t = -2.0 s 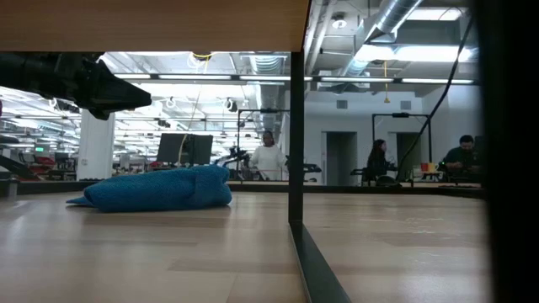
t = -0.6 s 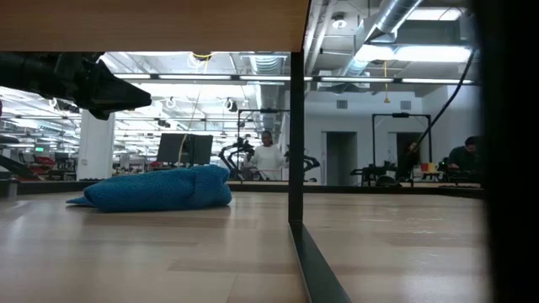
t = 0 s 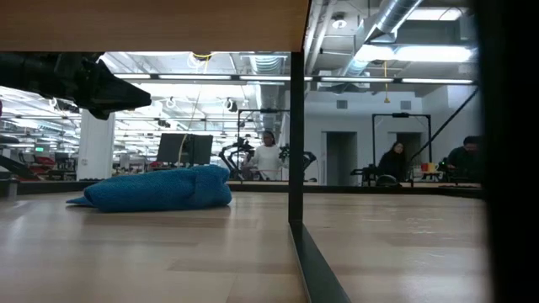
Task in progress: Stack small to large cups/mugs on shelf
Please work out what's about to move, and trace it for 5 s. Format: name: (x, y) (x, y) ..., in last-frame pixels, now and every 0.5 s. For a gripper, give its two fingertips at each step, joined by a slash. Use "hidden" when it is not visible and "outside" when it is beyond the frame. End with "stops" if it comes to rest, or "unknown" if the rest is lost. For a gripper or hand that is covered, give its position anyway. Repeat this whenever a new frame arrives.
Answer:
robot's left gripper: (150, 101)/(149, 97) (150, 101)/(149, 97) (150, 101)/(150, 98) (149, 102)/(150, 101) (149, 102)/(150, 102) (151, 102)/(151, 101) (151, 103)/(151, 102) (151, 92)/(152, 91) (147, 82)/(147, 81) stops
robot's right gripper: outside (358, 17)/(357, 20) (376, 66)/(376, 68) (385, 81)/(385, 83) (388, 95)/(389, 97) (393, 105)/(393, 107) (401, 84)/(400, 84) (414, 69)/(414, 70) (418, 80)/(417, 80) (417, 88)/(417, 89) (416, 93)/(415, 94)

